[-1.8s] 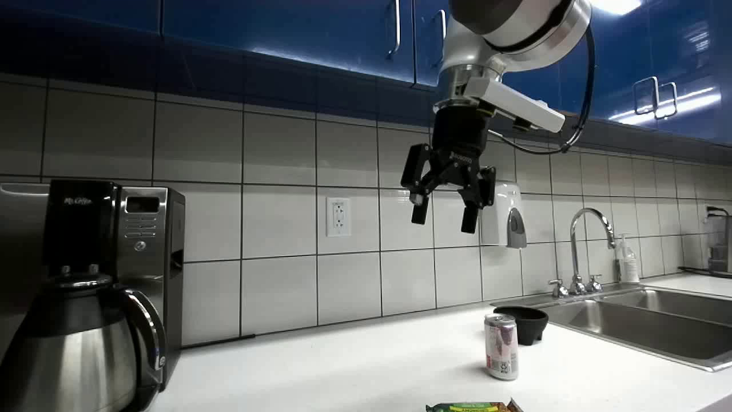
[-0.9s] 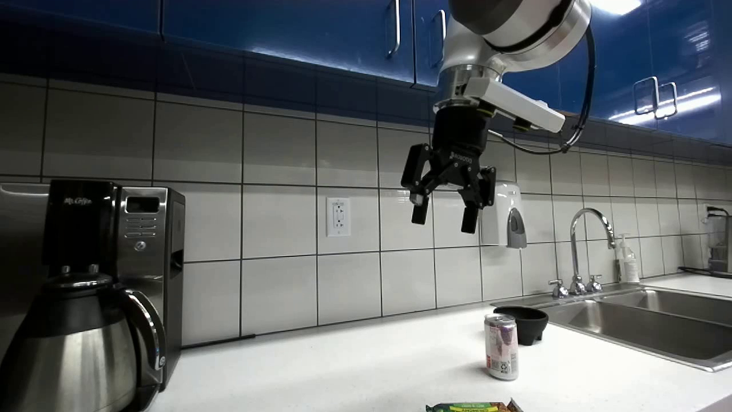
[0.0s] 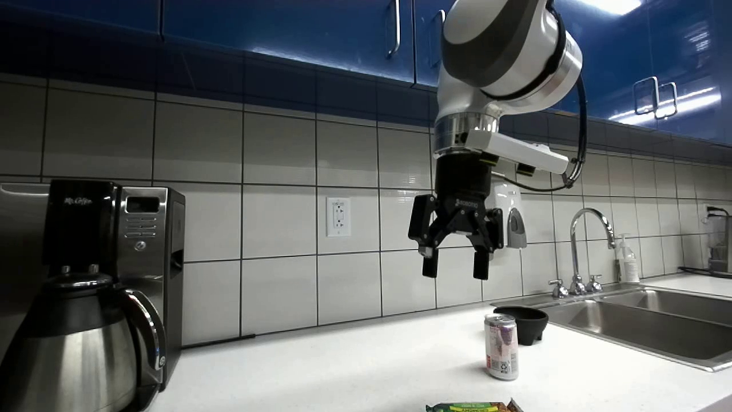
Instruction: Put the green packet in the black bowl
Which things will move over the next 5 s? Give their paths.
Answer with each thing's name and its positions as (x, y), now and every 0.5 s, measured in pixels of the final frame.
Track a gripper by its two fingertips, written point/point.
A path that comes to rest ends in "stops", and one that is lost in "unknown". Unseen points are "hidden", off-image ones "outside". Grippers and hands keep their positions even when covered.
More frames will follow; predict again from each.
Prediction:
gripper: (477, 278)/(432, 277) (484, 304)/(436, 306) (497, 324)/(451, 330) (498, 336)/(468, 352) (478, 353)/(463, 373) (462, 376)/(457, 399) (461, 384)/(464, 411) (454, 380)/(456, 408) (466, 391)/outside (472, 395)/outside (474, 398)/outside

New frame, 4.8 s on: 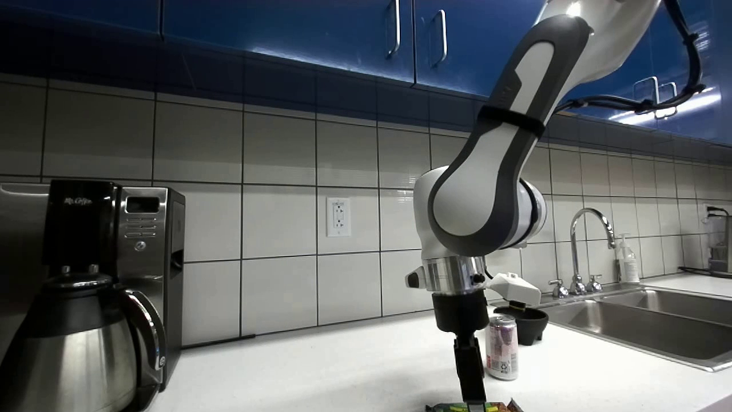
green snack packet: (472, 410) (472, 410) (472, 410) (472, 409) (467, 389) (461, 361) (463, 321) (474, 300) (485, 291) (496, 284) (506, 278)
gripper: (474, 395)/outside (474, 404)/outside (474, 411)/outside outside (465, 399)/outside (460, 365)/(459, 377) (463, 323)/(459, 332) (477, 301)/(468, 307) (494, 293)/(482, 298) (503, 286)/(489, 289) (511, 282)/(496, 284)

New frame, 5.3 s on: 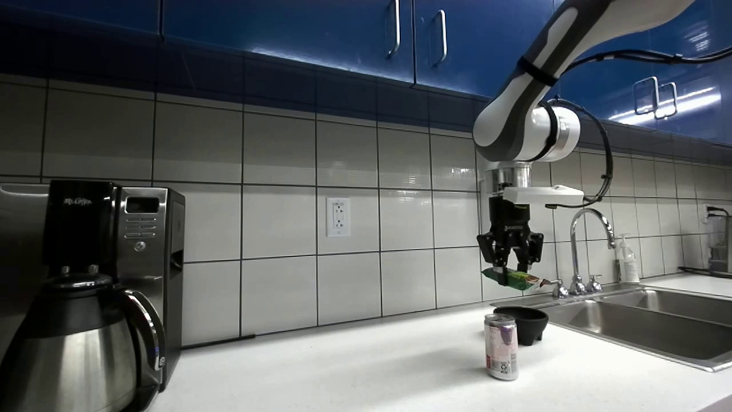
green snack packet: (515, 279) (528, 283) (538, 288) (538, 298) (533, 304) (532, 307) (530, 311) stops
gripper: (520, 283)/(505, 285) (535, 287)/(519, 288) (547, 293)/(531, 295) (545, 303)/(528, 304) (540, 307)/(523, 308) (541, 311)/(524, 312) (543, 311)/(521, 313) (543, 300)/(506, 301) (521, 286)/(484, 286) (527, 290)/(486, 290) (540, 288)/(496, 290)

